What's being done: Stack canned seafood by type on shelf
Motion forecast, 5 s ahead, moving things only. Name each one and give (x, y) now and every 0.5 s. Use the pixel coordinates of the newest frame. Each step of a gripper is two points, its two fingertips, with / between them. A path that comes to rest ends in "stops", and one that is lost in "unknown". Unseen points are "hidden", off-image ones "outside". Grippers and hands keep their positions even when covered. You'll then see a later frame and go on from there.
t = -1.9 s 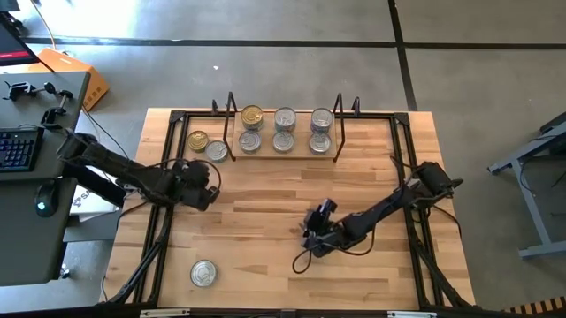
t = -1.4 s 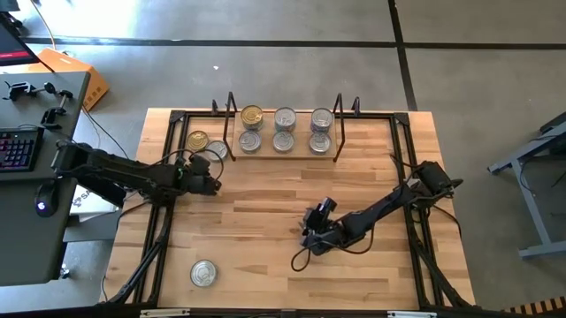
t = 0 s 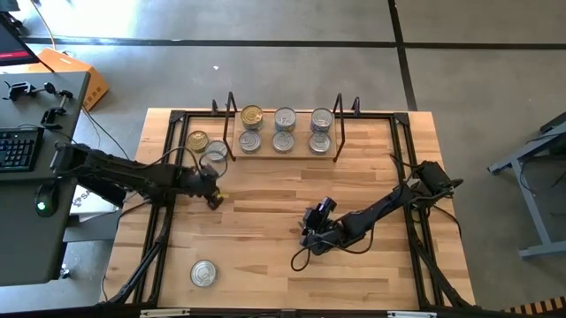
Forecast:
silver can with pink label: (203, 273) (214, 268) (224, 262) (267, 220) (274, 212) (277, 208) (278, 207) (279, 206) (279, 205) (280, 204) (281, 214)
robot's left gripper: (218, 188)/(218, 188) (207, 246)/(207, 246) (203, 275)/(203, 275) (254, 232)/(254, 232) (258, 225)/(258, 225) (266, 201)/(266, 201) (260, 200)/(260, 200) (266, 206)/(266, 206) (266, 216)/(266, 216) (267, 216)/(265, 220) (275, 218)/(270, 228)
robot's right gripper: (299, 222)/(306, 209) (299, 222)/(306, 210) (297, 221)/(305, 209) (295, 225)/(301, 212) (287, 203)/(294, 192) (291, 227)/(298, 215) (295, 243)/(299, 229) (281, 231)/(285, 217) (279, 224)/(279, 211) (279, 215)/(279, 214) (278, 230)/(278, 230)

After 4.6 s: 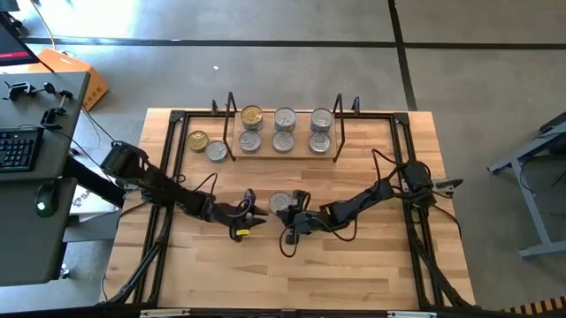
silver can with pink label: (280, 203) (281, 217) (282, 222) (286, 225) (289, 223) (291, 221) (293, 222) (295, 211) (306, 169) (317, 142) (321, 139)
robot's left gripper: (268, 215)/(266, 221) (275, 220)/(269, 230) (274, 228)/(273, 229) (284, 235)/(284, 235) (288, 232)/(288, 232) (289, 229)/(289, 229) (291, 229)/(291, 229) (279, 221)/(279, 221) (259, 216)/(259, 216) (264, 220)/(264, 221) (265, 220)/(265, 221)
robot's right gripper: (279, 217)/(279, 216) (279, 231)/(279, 230) (279, 236)/(279, 236) (284, 247)/(284, 245) (300, 247)/(298, 237) (297, 241)/(296, 230) (294, 239)/(292, 225) (292, 233)/(293, 227) (303, 168)/(304, 163) (316, 149)/(317, 143) (316, 152)/(319, 141)

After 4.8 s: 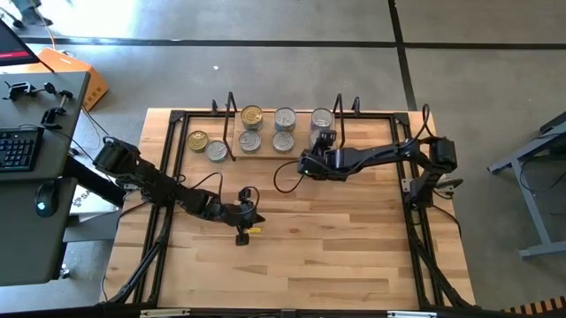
gold can: (198, 141) (198, 141) (198, 141) (198, 141) hidden (198, 141) (198, 141) hidden hidden hidden (242, 216)
robot's left gripper: (265, 220)/(265, 221) (257, 223)/(257, 223) (217, 180)/(217, 181) (200, 153)/(200, 153) (197, 146)/(197, 146) (190, 150)/(190, 150) (195, 160)/(195, 160) (198, 139)/(198, 139) (194, 151)/(194, 151) (196, 169)/(196, 169) (229, 209)/(229, 209)
robot's right gripper: (317, 153)/(319, 141) (291, 171)/(296, 158) (269, 225)/(271, 211) (270, 226)/(273, 212) stops

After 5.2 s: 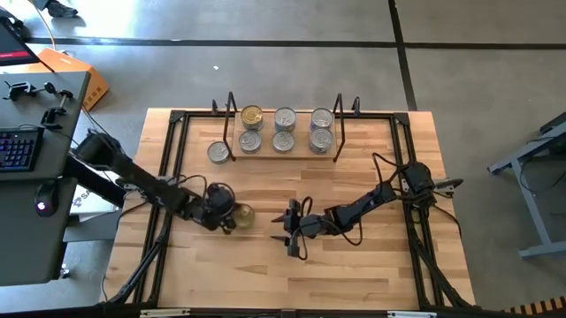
gold can: (242, 216) (246, 214) (250, 203) (254, 195) (255, 194) (257, 197) (259, 200) (261, 201) (262, 200) (264, 191) (262, 172)
robot's left gripper: (240, 206)/(240, 206) (244, 215)/(244, 215) (242, 195)/(242, 195) (254, 205)/(253, 211) (257, 203)/(256, 209) (257, 207)/(256, 207) (256, 211)/(256, 211) (257, 211)/(257, 211) (262, 205)/(261, 212) (261, 210)/(260, 210) (257, 206)/(257, 206)
robot's right gripper: (271, 236)/(272, 222) (271, 237)/(272, 223) (271, 234)/(273, 220) (271, 234)/(273, 220) (271, 233)/(273, 219) (271, 233)/(273, 219) (271, 233)/(273, 219) (272, 229)/(274, 215) (275, 234)/(277, 220) (276, 235)/(278, 221) (282, 233)/(286, 220)

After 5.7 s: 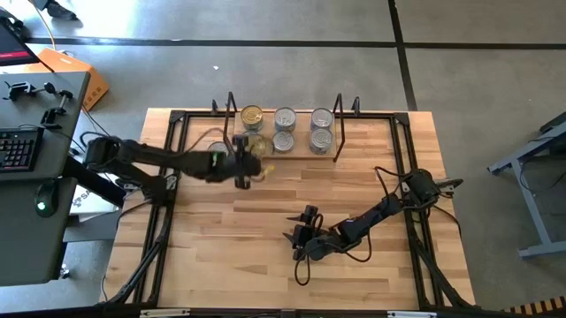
gold can: (259, 146) (258, 132) (255, 134) (249, 138) (249, 138) (250, 138) (252, 142) (254, 146) stops
silver can with teal label: (218, 153) hidden hidden (218, 153) hidden (220, 153) (224, 160) hidden hidden (262, 229) (259, 228)
robot's left gripper: (256, 156)/(256, 156) (250, 144)/(250, 144) (250, 141)/(251, 147) (225, 161)/(226, 167) (210, 152)/(212, 154) (212, 147)/(212, 147) (214, 161)/(214, 161) (210, 182)/(210, 182) (233, 212)/(233, 212) (255, 226)/(255, 226) (252, 240)/(250, 246)
robot's right gripper: (283, 233)/(287, 219) (283, 232)/(287, 219) (283, 232)/(287, 218) (283, 231)/(287, 218) (282, 229)/(286, 216) (282, 229)/(286, 216) (282, 229)/(286, 216) (282, 229)/(286, 215) (280, 230)/(284, 216) (279, 232)/(282, 219) (270, 228)/(274, 216)

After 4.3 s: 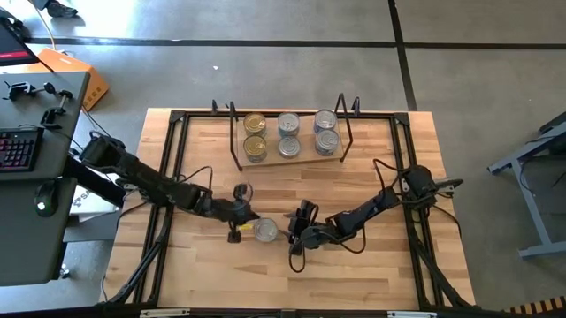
silver can with teal label: (265, 230) (258, 229) (259, 228) (261, 227) (262, 227) (264, 230) (264, 224) (266, 217) stops
robot's left gripper: (260, 218)/(260, 218) (252, 236)/(251, 237) (255, 235)/(251, 243) (257, 237)/(256, 238) (261, 232)/(261, 232) (264, 232)/(264, 232) (265, 232)/(265, 232) (261, 220)/(260, 223) (260, 215)/(257, 221) (274, 223)/(274, 223) (266, 228)/(264, 231)
robot's right gripper: (280, 229)/(283, 216) (272, 228)/(275, 215) (270, 231)/(273, 218) (273, 252)/(270, 238) (275, 238)/(272, 227) (274, 238)/(272, 225) (270, 232)/(270, 223) (269, 229)/(270, 224) (268, 239)/(268, 233) (283, 234)/(282, 222) (275, 237)/(277, 222)

